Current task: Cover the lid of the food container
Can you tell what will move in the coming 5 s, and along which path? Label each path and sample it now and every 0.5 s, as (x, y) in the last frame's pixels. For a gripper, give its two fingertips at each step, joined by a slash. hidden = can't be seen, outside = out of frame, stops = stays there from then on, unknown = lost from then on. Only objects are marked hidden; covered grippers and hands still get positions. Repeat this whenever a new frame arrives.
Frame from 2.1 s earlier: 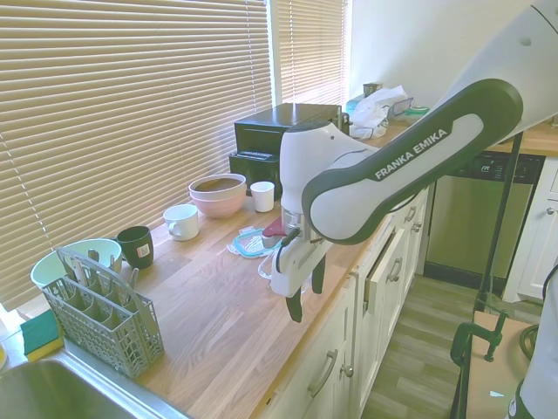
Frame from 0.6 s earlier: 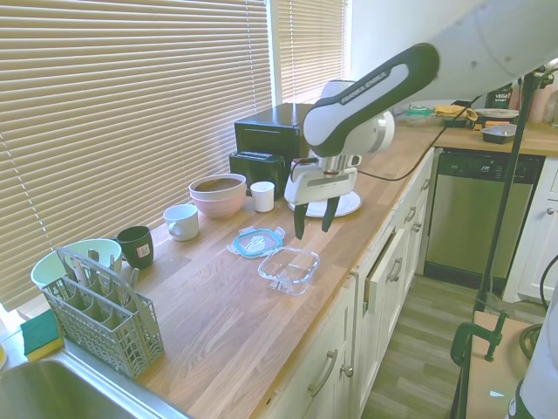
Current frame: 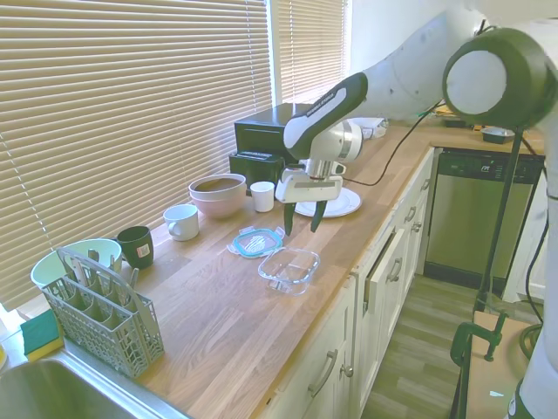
clear lid with blue rim: (256, 243) (256, 243) (256, 243) (255, 243) (251, 244) (245, 246) (243, 247) (242, 246) (260, 232) (299, 215) (306, 215)
gripper: (312, 230)/(290, 233) (301, 230)/(279, 232) (292, 234)/(271, 235) (282, 235)/(260, 236) (280, 235)/(258, 235) (273, 237)/(257, 238) (269, 239)/(258, 240) (264, 239)/(264, 239) (278, 213)/(278, 213) (307, 191)/(307, 191) (313, 189)/(313, 189)

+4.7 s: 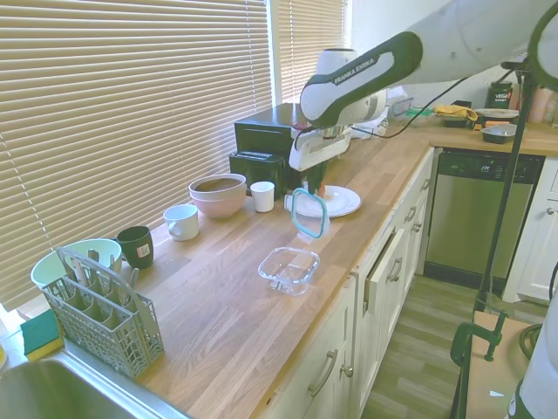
clear lid with blue rim: (309, 213) (304, 216) (302, 218) (311, 218) (315, 209) (310, 220) (301, 228) (296, 236) (292, 244) (289, 250) (289, 249)
clear glass food container: (289, 270) (289, 270) (289, 270) (289, 270) (289, 270) (289, 270) (289, 270) (289, 268) (289, 265) (288, 262) (287, 258)
gripper: (314, 191)/(314, 191) (308, 188)/(308, 188) (306, 193)/(306, 193) (317, 193)/(317, 193) (322, 183)/(322, 183) (314, 195)/(314, 195) (302, 205)/(302, 205) (287, 232)/(287, 232) (275, 256)/(275, 256) (282, 257)/(282, 257) (278, 259)/(278, 259)

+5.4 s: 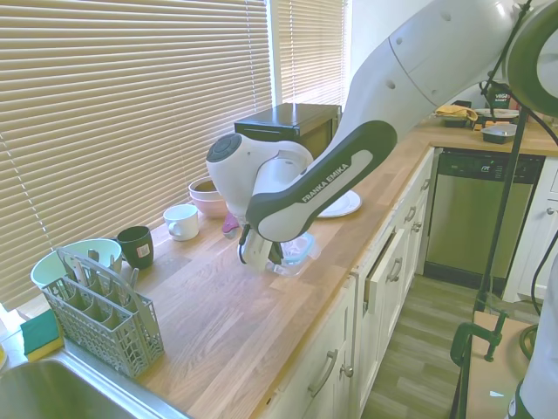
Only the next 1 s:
gripper: (278, 258)/(278, 258) (277, 260)/(277, 260) (269, 250)/(263, 261)

